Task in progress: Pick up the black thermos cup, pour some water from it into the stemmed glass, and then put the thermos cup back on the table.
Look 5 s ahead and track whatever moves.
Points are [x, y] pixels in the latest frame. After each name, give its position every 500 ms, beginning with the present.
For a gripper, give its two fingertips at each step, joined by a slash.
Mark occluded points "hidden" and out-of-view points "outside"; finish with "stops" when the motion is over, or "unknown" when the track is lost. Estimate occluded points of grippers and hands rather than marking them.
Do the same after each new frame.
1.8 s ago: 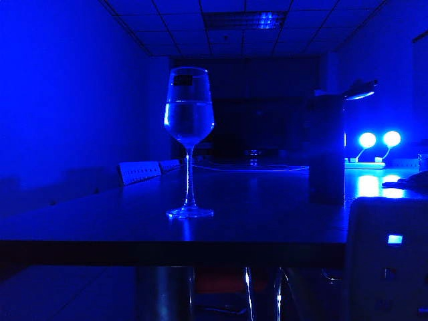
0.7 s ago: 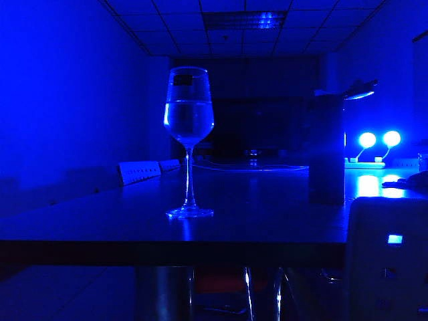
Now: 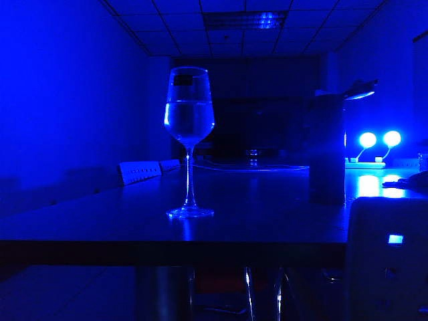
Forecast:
black thermos cup: [327, 148] [327, 148] [327, 148] [327, 148] [327, 148] [327, 148] [327, 148] [326, 147] [322, 115] [323, 35] [296, 38]
robot's left gripper: outside outside [158, 25]/outside [184, 33]/[226, 8] [188, 39]/[230, 15] [187, 43]/[230, 22] [187, 49]/[230, 28] [184, 51]/[227, 32] [158, 41]/[203, 29] [148, 18]/outside [142, 32]/[186, 13]
robot's right gripper: outside outside [361, 23]/[406, 30] [324, 91]/[364, 95] [312, 128]/[349, 130] [302, 124]/[337, 126] [306, 141]/[341, 142] [311, 141]/[337, 142] [303, 108]/[328, 110] [307, 5]/[332, 11] [266, 2]/[291, 2]

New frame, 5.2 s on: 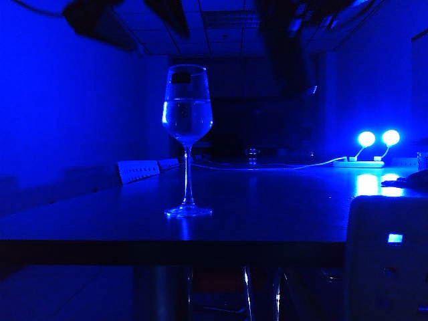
black thermos cup: [285, 43] [264, 60] [258, 62] [249, 60] [248, 62] [245, 57] [243, 53] [241, 47] stops
robot's left gripper: [145, 51]/[188, 35] [141, 64]/[185, 52] [149, 77]/[192, 67] [154, 83]/[197, 74] [154, 85]/[197, 78] [153, 86]/[195, 79] [152, 87]/[194, 80] [148, 90]/[191, 84] stops
robot's right gripper: [259, 23]/[283, 20] [238, 69]/[256, 55] [240, 69]/[254, 47] [233, 69]/[242, 43] [232, 76]/[238, 47] [233, 72]/[236, 41] [233, 69]/[234, 37] [234, 61]/[234, 27] [236, 61]/[232, 26] stops

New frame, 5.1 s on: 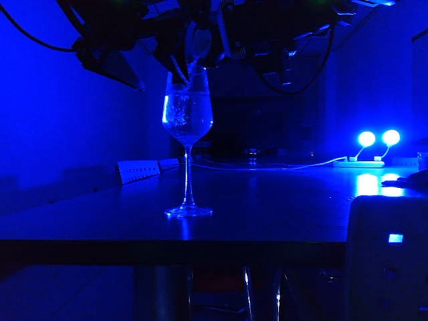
black thermos cup: [240, 44] [240, 44] [240, 43] [248, 39] [265, 27] [311, 4] [329, 46] [324, 100] [324, 122] [324, 135] [324, 147]
robot's left gripper: [147, 90]/[190, 84] [147, 90]/[190, 84] [146, 90]/[189, 85] [146, 89]/[189, 85] [145, 79]/[188, 73] [146, 44]/[190, 27] [160, 38]/[204, 16] [161, 37]/[204, 15] [163, 44]/[206, 24] [163, 45]/[206, 24] [161, 51]/[205, 32]
robot's right gripper: [236, 58]/[232, 23] [236, 58]/[232, 23] [236, 58]/[234, 24] [234, 57]/[243, 27] [236, 11]/[262, 3] outside [309, 2]/[345, 1] [299, 87]/[331, 90] [308, 108]/[337, 109] [305, 135]/[332, 133] [303, 140]/[331, 138]

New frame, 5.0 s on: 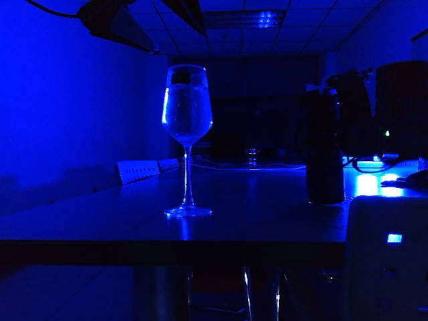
robot's left gripper: [161, 51]/[205, 32] [161, 51]/[205, 32] [159, 48]/[203, 28] outside outside outside outside [26, 76]/[42, 53] [35, 138]/[35, 138] [32, 177]/[33, 176] [18, 156]/[20, 154]
robot's right gripper: [303, 140]/[330, 137] [303, 139]/[331, 138] [303, 128]/[342, 127] [326, 42]/[370, 47] outside outside outside outside outside outside outside

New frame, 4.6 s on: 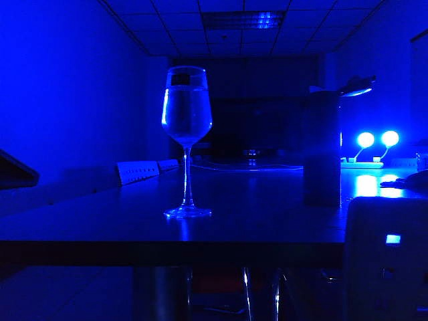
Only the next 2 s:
robot's left gripper: [31, 177]/[33, 176] outside outside outside outside

